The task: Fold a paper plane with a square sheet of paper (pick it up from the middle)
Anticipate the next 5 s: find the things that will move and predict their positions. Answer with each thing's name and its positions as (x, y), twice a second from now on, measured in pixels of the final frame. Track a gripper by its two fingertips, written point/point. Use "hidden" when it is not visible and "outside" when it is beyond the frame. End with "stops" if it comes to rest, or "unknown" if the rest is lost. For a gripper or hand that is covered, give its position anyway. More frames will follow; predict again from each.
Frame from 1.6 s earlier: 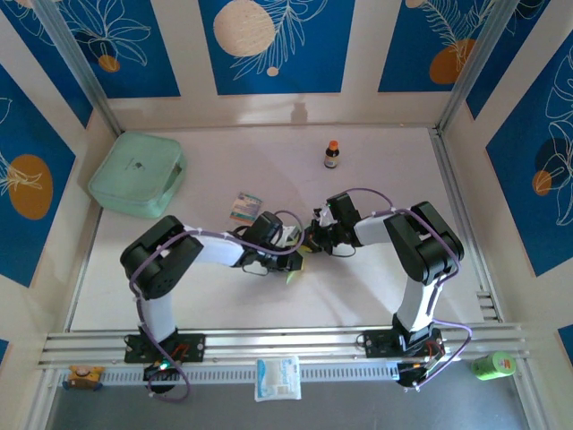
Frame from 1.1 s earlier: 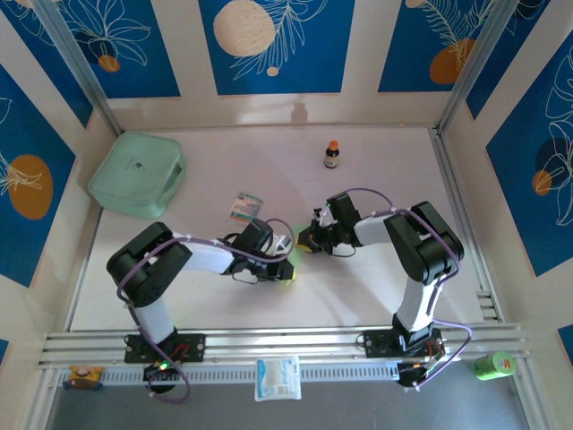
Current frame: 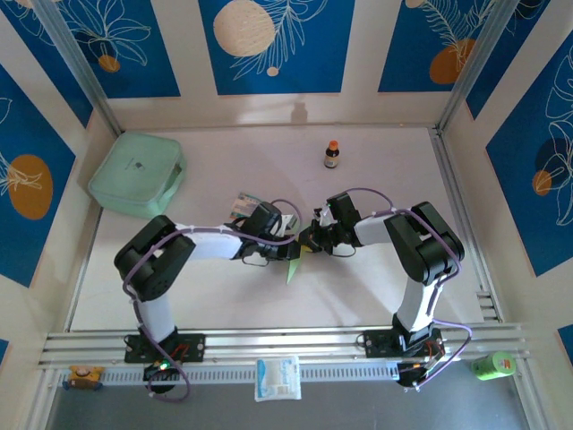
robot's left gripper: (300, 254)/(300, 254) (296, 259)/(296, 259) (295, 265)/(296, 265) (295, 265)/(296, 265) (295, 265)/(295, 265) (295, 265)/(296, 265) (294, 266)/(295, 266) (287, 276)/(287, 276) (288, 281)/(288, 281) stops
robot's right gripper: (298, 244)/(298, 244) (300, 244)/(301, 244) (300, 243)/(300, 243) (307, 246)/(307, 246) (319, 236)/(319, 236) (329, 227)/(330, 228) (304, 243)/(304, 243) (307, 249)/(307, 249) (307, 248)/(307, 248) (295, 254)/(295, 254) (292, 267)/(292, 267)

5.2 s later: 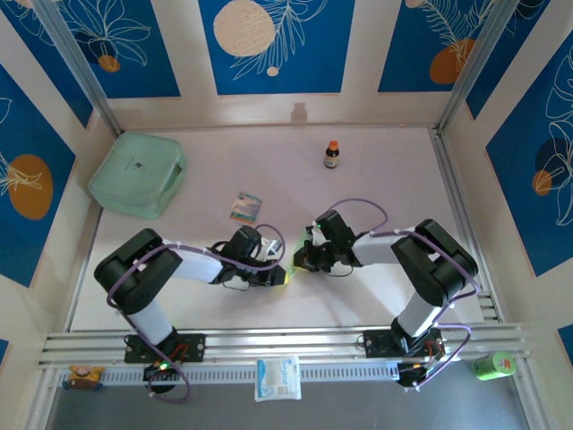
robot's left gripper: (286, 282)/(287, 282) (286, 274)/(287, 274) (292, 272)/(293, 272) (293, 273)/(293, 273) (293, 274)/(293, 273) (293, 273)/(294, 273) (293, 273)/(294, 273) (295, 267)/(296, 267) (310, 257)/(310, 257) (307, 262)/(307, 262) (307, 263)/(307, 263)
robot's right gripper: (295, 264)/(295, 264) (297, 261)/(297, 261) (297, 261)/(297, 261) (298, 259)/(298, 259) (307, 249)/(307, 249) (315, 242)/(315, 242) (327, 232)/(328, 233) (327, 232)/(327, 232) (326, 232)/(326, 232) (327, 231)/(327, 231) (335, 224)/(335, 224)

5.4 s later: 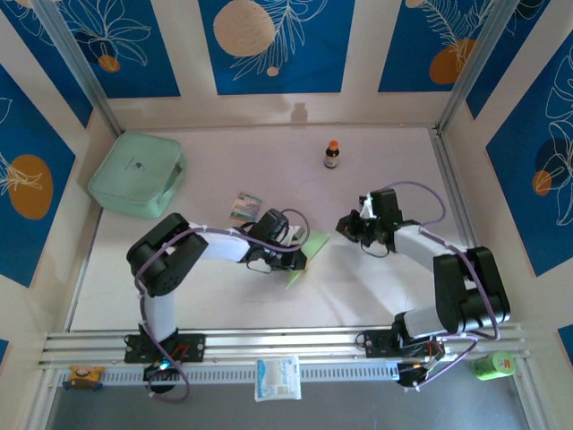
green folded paper plane: (307, 252) (306, 254) (306, 254) (306, 254) (306, 254) (306, 253) (298, 245) (283, 242) (275, 247) stops
robot's left gripper: (306, 269)/(307, 269) (297, 255)/(302, 254) (286, 263)/(293, 263) (289, 265)/(294, 265) (291, 268)/(295, 267) (294, 270)/(298, 270) (297, 269)/(297, 269) (275, 250)/(276, 250) (269, 258)/(271, 259) stops
robot's right gripper: (337, 228)/(338, 229) (324, 252)/(327, 254) (317, 260)/(322, 264) (314, 265)/(317, 267) (311, 268)/(314, 270) (308, 271)/(310, 272) (308, 267)/(310, 269) (318, 259)/(321, 261) stops

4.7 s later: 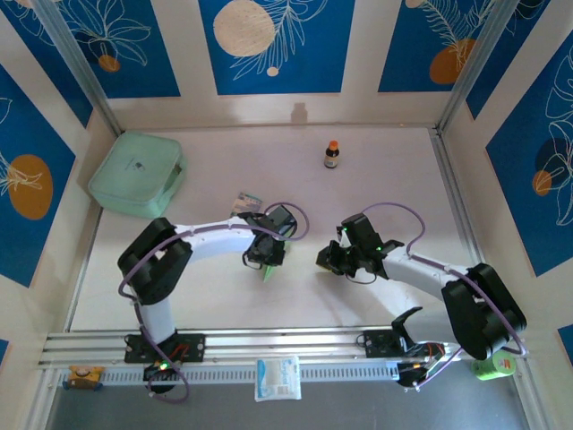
robot's left gripper: (269, 259)/(273, 260) (271, 259)/(277, 261) (273, 259)/(283, 260) (273, 260)/(284, 260) (272, 260)/(284, 260) (272, 259)/(285, 259) (265, 246)/(281, 246) (179, 221)/(213, 220) (164, 213)/(196, 214) (163, 208)/(194, 208) (164, 207)/(195, 207)
robot's right gripper: (318, 262)/(321, 264) (318, 262)/(321, 264) (320, 258)/(322, 260) (321, 258)/(324, 259) (323, 255)/(327, 257) (329, 254)/(332, 256) (346, 231)/(356, 236) (365, 217)/(395, 218) (362, 200)/(389, 198) stops

